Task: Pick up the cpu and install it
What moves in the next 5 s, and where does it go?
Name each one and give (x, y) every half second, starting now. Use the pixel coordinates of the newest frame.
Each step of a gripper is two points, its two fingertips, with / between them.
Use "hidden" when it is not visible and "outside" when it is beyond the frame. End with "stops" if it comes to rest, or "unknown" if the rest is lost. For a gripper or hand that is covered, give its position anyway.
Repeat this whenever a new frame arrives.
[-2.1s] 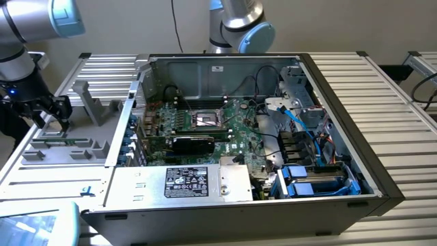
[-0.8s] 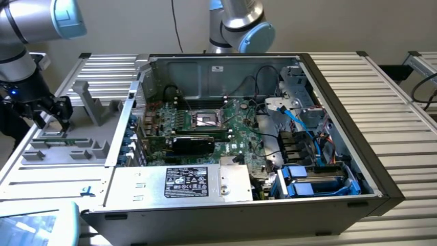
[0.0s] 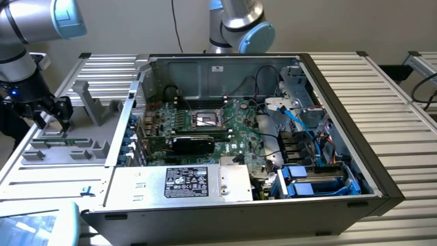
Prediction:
silver CPU chip: (55, 128) (55, 128) (55, 128) (55, 128) (55, 128) (55, 128) (55, 128) (54, 128) (51, 125) (46, 118) (41, 112)
gripper: (66, 127)/(44, 127) (66, 128)/(44, 127) (67, 128)/(45, 127) (67, 127)/(45, 127) (67, 127)/(45, 127) (67, 128)/(45, 127) (65, 128)/(48, 128) (66, 128)/(48, 128) (62, 123)/(44, 123) (58, 117)/(39, 117) (53, 111)/(34, 110)

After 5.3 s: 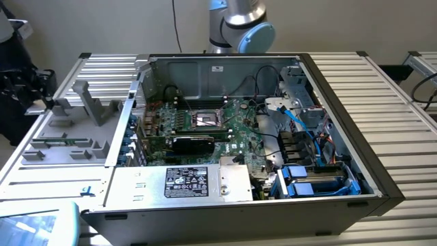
silver CPU chip: (38, 108) (37, 100) (36, 92) (36, 85) (37, 77) (42, 69) (48, 61) (56, 55) (64, 51) (76, 48) (88, 46)
gripper: (50, 107)/(31, 106) (47, 100)/(26, 99) (46, 92)/(25, 92) (48, 84)/(26, 84) (52, 76)/(30, 76) (58, 68)/(35, 67) (64, 60)/(41, 59) (71, 53)/(47, 52) (81, 49)/(57, 48) (92, 47)/(68, 45) (103, 46)/(79, 44)

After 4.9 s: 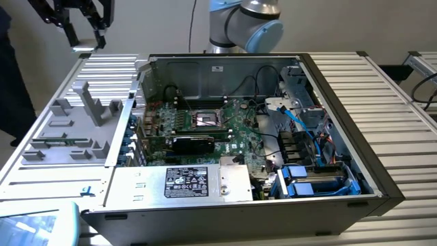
silver CPU chip: (85, 46) (97, 45) (109, 45) (122, 45) (134, 44) (146, 44) (157, 45) (168, 46) (178, 47) (187, 47) (195, 48)
gripper: (101, 46)/(77, 45) (113, 46)/(89, 44) (124, 45)/(101, 44) (136, 45)/(112, 44) (147, 45)/(124, 43) (159, 45)/(136, 43) (170, 45)/(148, 44) (181, 47)/(158, 46) (190, 48)/(168, 47) (200, 48)/(177, 47) (208, 48)/(186, 48)

